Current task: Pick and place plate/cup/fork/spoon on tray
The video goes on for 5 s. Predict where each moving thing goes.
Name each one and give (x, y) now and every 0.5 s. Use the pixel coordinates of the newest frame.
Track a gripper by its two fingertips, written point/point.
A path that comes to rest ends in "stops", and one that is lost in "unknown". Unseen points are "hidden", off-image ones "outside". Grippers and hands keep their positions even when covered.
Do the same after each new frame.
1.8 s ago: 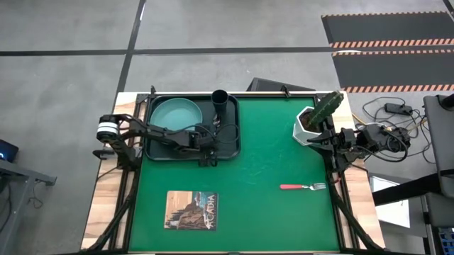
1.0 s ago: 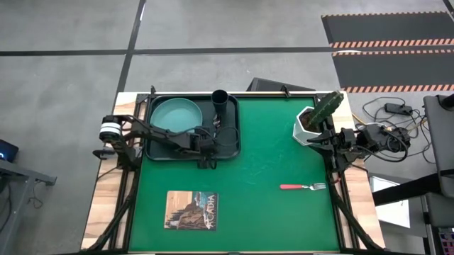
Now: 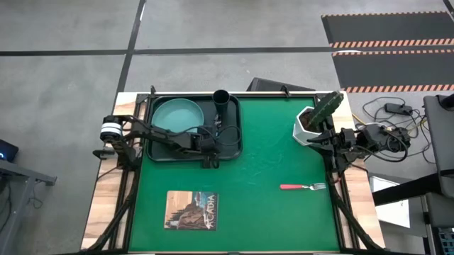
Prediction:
fork with pink handle: (303, 186) (303, 186) (303, 186) (303, 186) (303, 186) (303, 186) (303, 186) (303, 186) (301, 187) (286, 187) (260, 171)
left gripper: (216, 145)/(219, 145) (214, 145)/(221, 145) (214, 145)/(222, 146) (216, 143)/(222, 151) (217, 144)/(221, 156) (214, 145)/(216, 158) (213, 145)/(214, 159) (213, 146)/(214, 159) (213, 146)/(214, 159) (216, 149)/(217, 163) (230, 158)/(232, 166)
right gripper: (307, 140)/(308, 145) (307, 140)/(308, 145) (307, 140)/(308, 145) (302, 142)/(303, 148) (288, 153)/(289, 158) (287, 169)/(289, 179) (293, 178)/(294, 190) (296, 182)/(297, 191) (295, 186)/(295, 188) (281, 186)/(281, 189) (255, 172)/(258, 175)

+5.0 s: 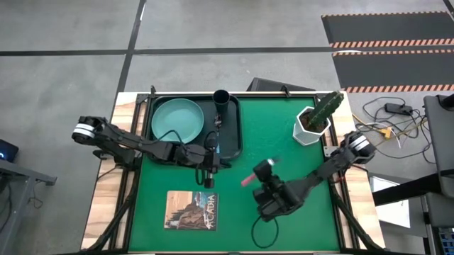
fork with pink handle: (260, 171) (252, 154) (251, 156) (249, 157) (246, 153) (239, 133) (234, 128) (235, 129) (231, 125) stops
left gripper: (230, 158)/(232, 166) (233, 160)/(233, 169) (236, 160)/(236, 167) (239, 161)/(239, 165) (238, 157)/(238, 159) (229, 139)/(230, 141) (226, 133)/(227, 136) (226, 134)/(228, 137) (222, 130)/(224, 132) stops
right gripper: (255, 172)/(258, 175) (248, 154)/(250, 157) (247, 154)/(247, 158) (246, 154)/(244, 160) (248, 148)/(240, 159) (259, 136)/(254, 144) (273, 132)/(266, 139) (250, 143)/(246, 150) (241, 131)/(238, 139) (235, 121)/(230, 129) (231, 118)/(226, 127)

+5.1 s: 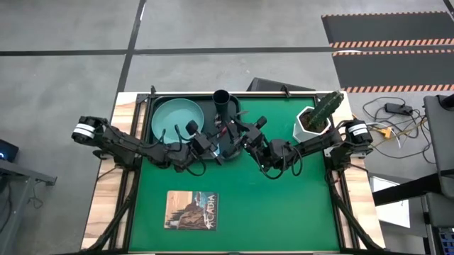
fork with pink handle: (228, 125) (226, 127) (226, 124) (227, 113) (228, 121) (230, 133) stops
left gripper: (221, 130)/(222, 132) (221, 130)/(222, 132) (214, 128)/(222, 136) (203, 121)/(207, 131) (193, 118)/(196, 127) (182, 116)/(187, 123) stops
right gripper: (230, 118)/(226, 126) (226, 122)/(225, 125) (228, 119)/(227, 122) (228, 112)/(226, 113) (230, 119)/(227, 119) (232, 129)/(229, 129) (232, 130)/(229, 130) (233, 127)/(230, 127) (234, 127)/(229, 127) stops

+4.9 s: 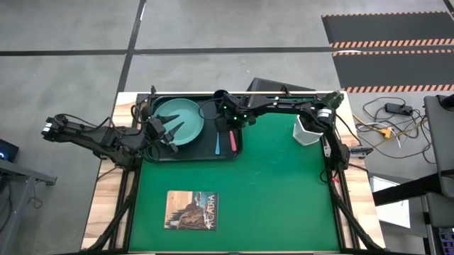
left gripper: (179, 114)/(184, 121) (179, 115)/(184, 121) (179, 115)/(184, 122) (179, 115)/(184, 122) (179, 115)/(184, 122) (179, 115)/(184, 122) (180, 116)/(185, 124) (189, 142)/(189, 149) (181, 146)/(182, 152) (173, 151)/(173, 154) (175, 151)/(175, 153)
right gripper: (234, 124)/(226, 124) (236, 140)/(228, 140) (237, 145)/(229, 145) (235, 147)/(228, 147) (233, 146)/(227, 146) (233, 146)/(226, 146) (228, 145)/(226, 149) (245, 159)/(245, 161) (268, 152)/(268, 154) (282, 147)/(282, 149) (292, 144)/(292, 146)

